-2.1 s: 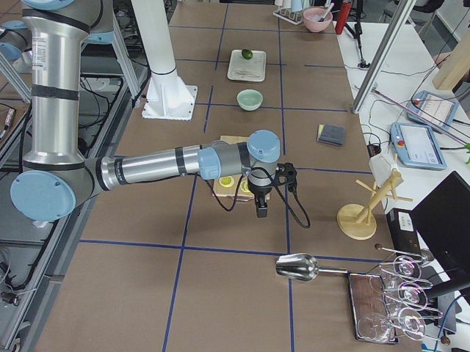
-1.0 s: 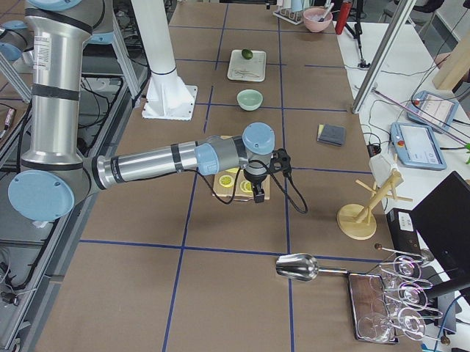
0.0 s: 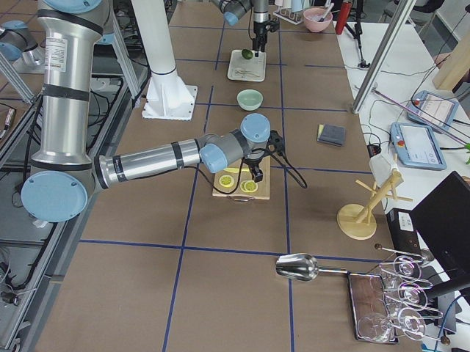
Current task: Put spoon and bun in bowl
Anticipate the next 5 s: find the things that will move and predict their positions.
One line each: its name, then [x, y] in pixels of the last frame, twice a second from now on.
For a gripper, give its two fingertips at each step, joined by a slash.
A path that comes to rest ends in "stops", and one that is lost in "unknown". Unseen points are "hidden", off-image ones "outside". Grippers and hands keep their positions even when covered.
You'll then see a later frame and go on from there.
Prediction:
white spoon: [246, 73] [246, 73] [245, 74] [246, 73] [247, 72] [252, 76] [259, 81] hidden hidden hidden [256, 101]
robot's left gripper: [262, 53]/[256, 58] [259, 64]/[254, 69] [253, 70]/[248, 75] [250, 74]/[247, 77] [253, 73]/[251, 74] [258, 73]/[257, 74] [263, 80]/[262, 81] [262, 88]/[261, 89] [266, 81]/[264, 85] [266, 69]/[263, 72] [266, 68]/[262, 72]
robot's right gripper: [246, 156]/[254, 177] [246, 149]/[253, 169] [245, 148]/[250, 168] [244, 148]/[249, 168] [244, 148]/[249, 167] [245, 146]/[249, 165] [248, 137]/[251, 156] [248, 137]/[251, 155] [248, 134]/[250, 151] [248, 131]/[248, 146] [253, 139]/[253, 152]

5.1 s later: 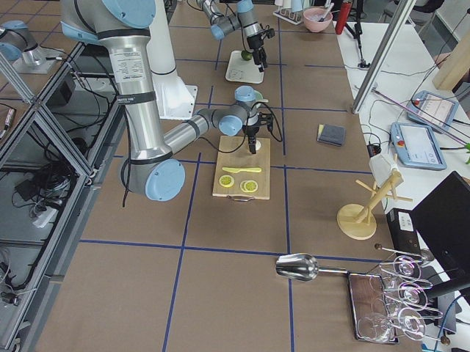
white bun: [256, 145] [256, 140] [255, 131] [249, 110] [244, 90] hidden hidden hidden hidden [248, 102] [248, 102]
robot's left gripper: [266, 68]/[262, 72] [266, 68]/[262, 72] [265, 63]/[261, 66] [267, 47]/[262, 51] [270, 43]/[265, 46] [270, 43]/[265, 46] [266, 41]/[261, 46] [274, 19]/[266, 26] outside outside outside
robot's right gripper: [253, 140]/[254, 153] [255, 142]/[255, 149] [256, 126]/[256, 128] [245, 97]/[244, 101] [243, 89]/[242, 97] [246, 83]/[244, 97] [248, 93]/[246, 108] [258, 124]/[258, 141] [263, 158]/[266, 177] [261, 189]/[265, 211] [259, 196]/[262, 220]

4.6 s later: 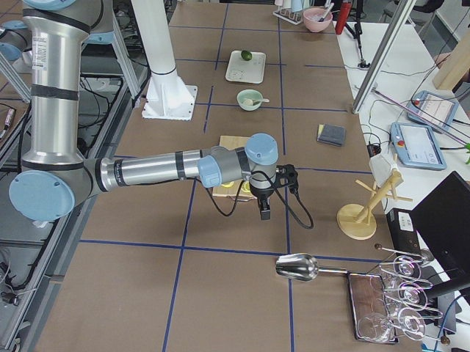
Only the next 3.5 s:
robot's right gripper: [260, 192]/[264, 215] [260, 196]/[263, 220] [261, 202]/[265, 225] [255, 199]/[260, 222] [255, 193]/[259, 216] [255, 194]/[259, 217] [257, 192]/[261, 215] [258, 193]/[263, 216]

